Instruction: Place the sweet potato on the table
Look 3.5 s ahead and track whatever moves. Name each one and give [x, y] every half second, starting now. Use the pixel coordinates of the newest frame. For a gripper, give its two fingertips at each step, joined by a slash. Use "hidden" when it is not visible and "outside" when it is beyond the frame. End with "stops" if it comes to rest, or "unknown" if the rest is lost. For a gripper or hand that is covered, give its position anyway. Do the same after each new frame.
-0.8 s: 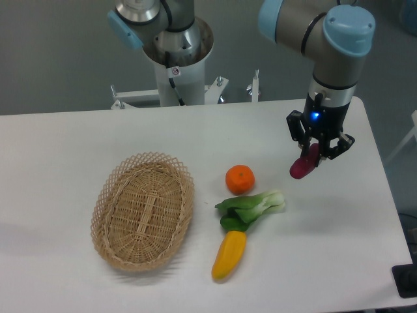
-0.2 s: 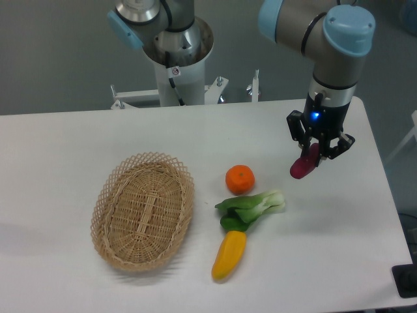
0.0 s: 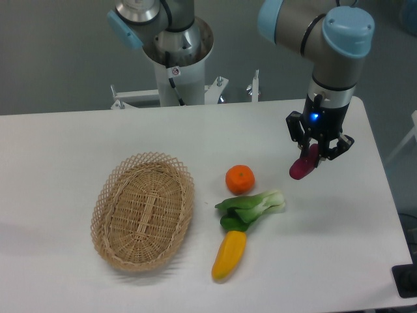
purple sweet potato: [305, 162] [307, 180] [307, 222] [294, 240] [288, 249] stops
gripper: [316, 164]/[303, 158] [318, 177]/[305, 171] [320, 220]/[307, 215] [302, 245]/[291, 240] [298, 246]/[286, 241] [311, 249]/[279, 235] [333, 237]/[296, 224] [355, 182]/[315, 166]

